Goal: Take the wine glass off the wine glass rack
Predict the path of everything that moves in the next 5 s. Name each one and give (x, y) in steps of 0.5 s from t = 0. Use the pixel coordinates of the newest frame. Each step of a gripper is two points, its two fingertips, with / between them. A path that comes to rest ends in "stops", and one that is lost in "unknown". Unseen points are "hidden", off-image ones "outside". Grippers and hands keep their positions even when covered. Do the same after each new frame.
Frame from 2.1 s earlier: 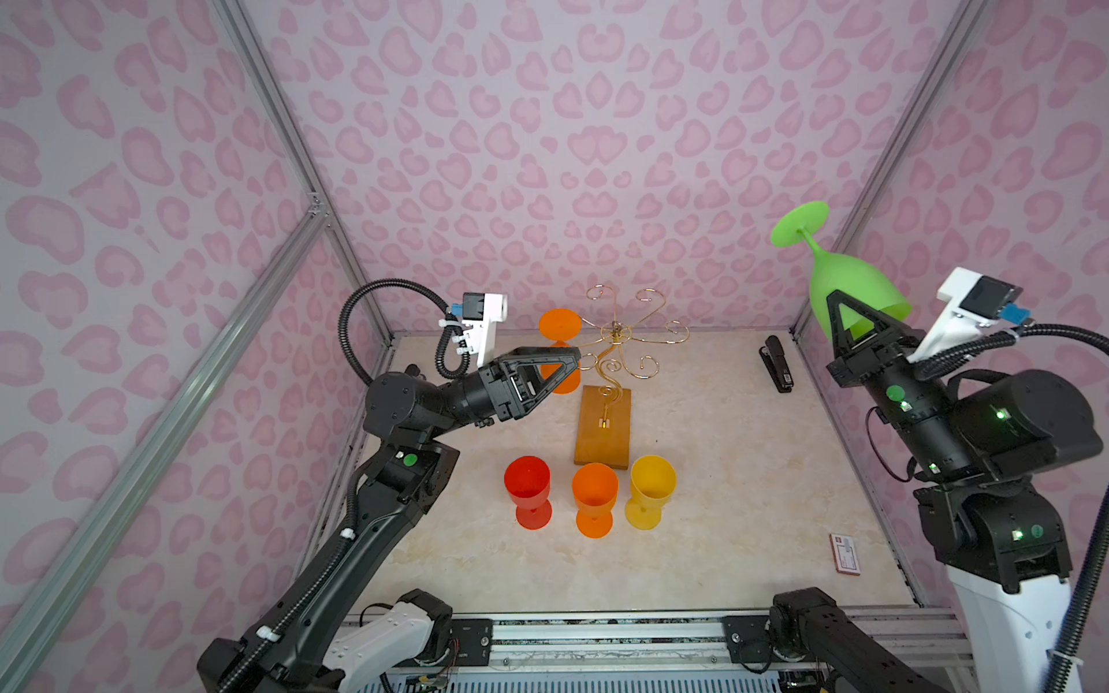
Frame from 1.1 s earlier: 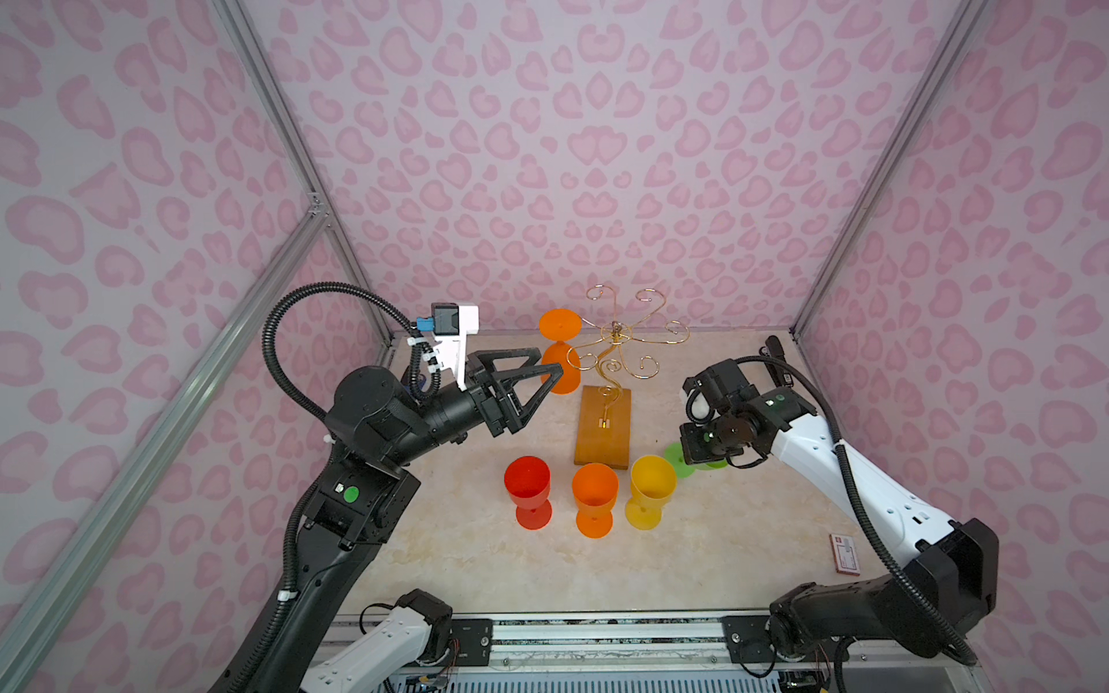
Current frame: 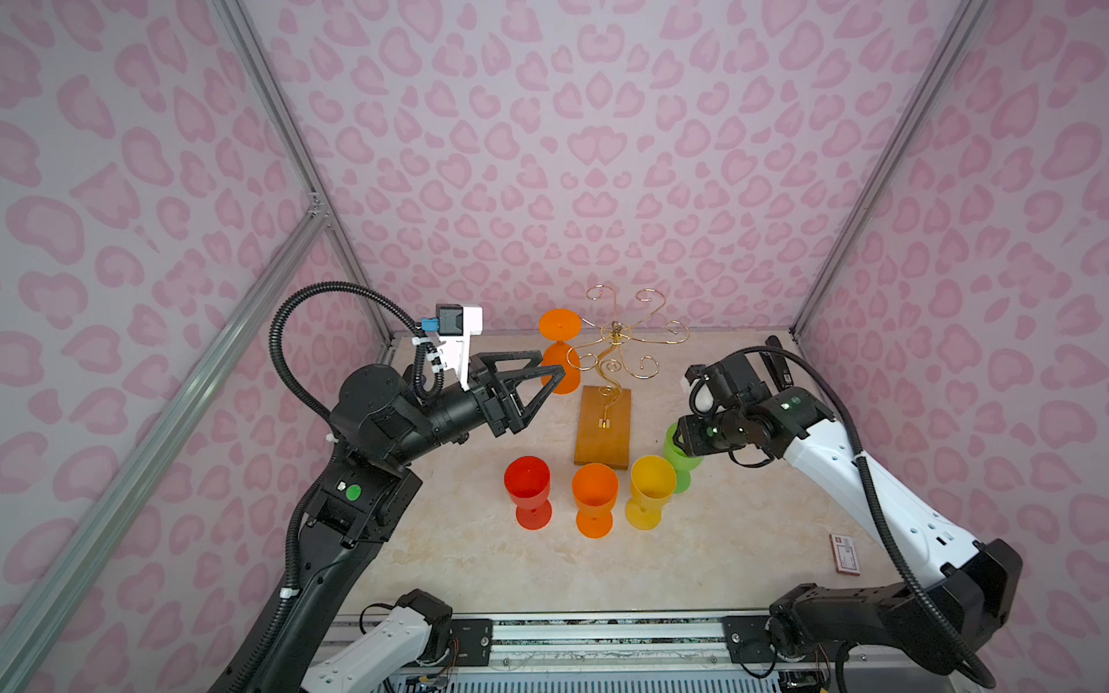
orange wine glass: (560, 355) (560, 355) (560, 355) (560, 355) (560, 355) (559, 355) (558, 352) (556, 346) (555, 338) (561, 330) (576, 339)
robot's left gripper: (540, 354)/(561, 369) (503, 342)/(524, 332) (527, 347)/(534, 326) (546, 339)/(551, 322) (550, 337)/(553, 325) (551, 333)/(553, 326) (552, 330)/(552, 329) (550, 324)/(550, 322) (542, 316)/(542, 314) (550, 304)/(550, 302) (568, 317)/(568, 315)
robot's right gripper: (675, 440)/(692, 438) (741, 416)/(760, 420) (762, 411)/(783, 417) (763, 411)/(783, 417) (761, 410)/(781, 416) stops

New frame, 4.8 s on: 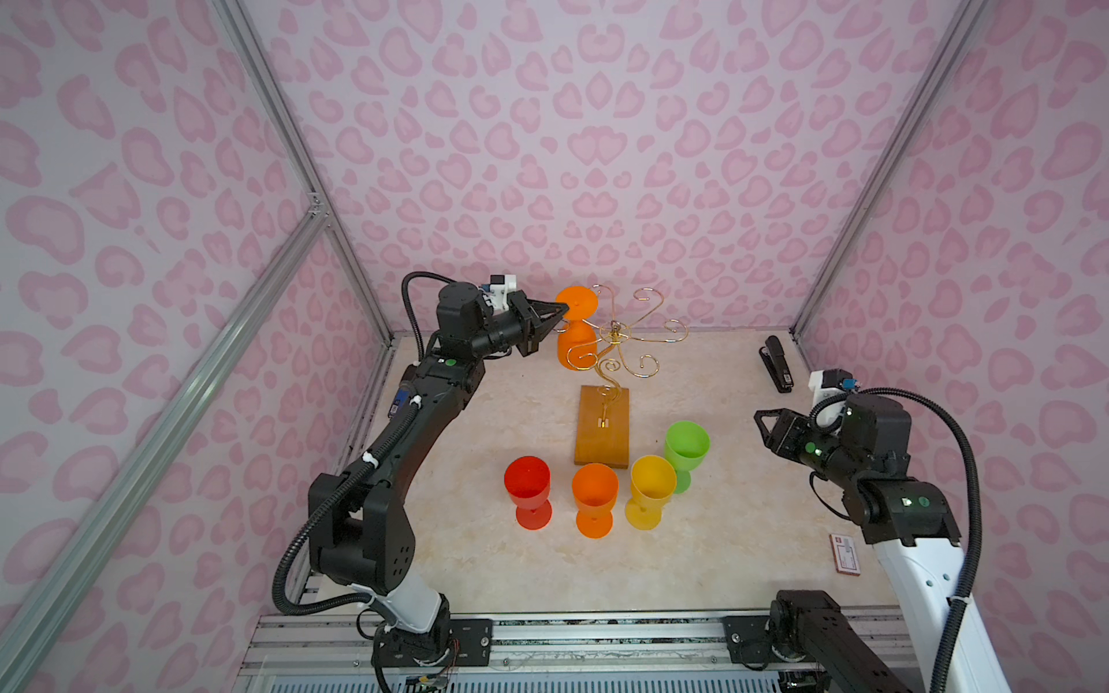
orange wine glass: (577, 333) (573, 351) (533, 359) (559, 327) (614, 312) (662, 314) (699, 318) (707, 325) (713, 330) (740, 323) (783, 315)
robot's left gripper: (567, 309)/(567, 307) (563, 329)/(563, 327) (520, 350)/(520, 348) (497, 313)/(497, 312) (602, 316)/(601, 315) (628, 313)/(625, 313) (638, 316)/(635, 315) (642, 319)/(640, 318) (645, 309)/(643, 308) (659, 324)/(632, 312) (654, 369)/(628, 371)
robot's right gripper: (756, 414)/(774, 421) (753, 414)/(771, 421) (754, 413)/(772, 420) (752, 375)/(762, 379) (759, 337)/(756, 331) (760, 334)/(748, 324) (756, 333)/(737, 319) (741, 341)/(728, 330) (738, 346)/(734, 341) (747, 348)/(747, 348) (803, 282)/(803, 282)

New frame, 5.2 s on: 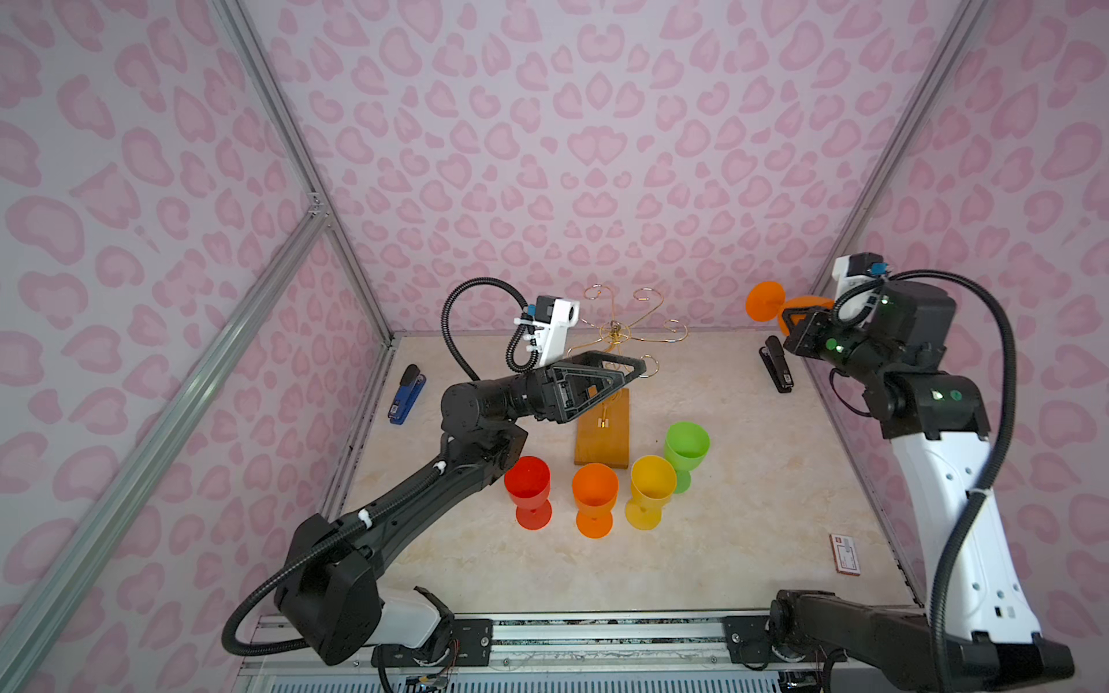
orange wine glass: (799, 312) (730, 371) (700, 397) stops
robot's left gripper: (644, 366)/(623, 379) (586, 367)/(598, 396) (566, 385)/(585, 414) (567, 386)/(588, 413) (568, 386)/(589, 413) (529, 372)/(563, 393) (451, 390)/(498, 389) (426, 420)/(467, 412) (427, 423)/(464, 416) (416, 431)/(460, 422) (414, 431)/(457, 421)
robot's right gripper: (784, 312)/(784, 312) (715, 363)/(715, 363) (684, 391)/(684, 391) (674, 398)/(685, 397) (688, 374)/(703, 374) (752, 384)/(767, 387) (762, 426)/(778, 430) (757, 435)/(773, 439) (753, 422)/(769, 425) stops

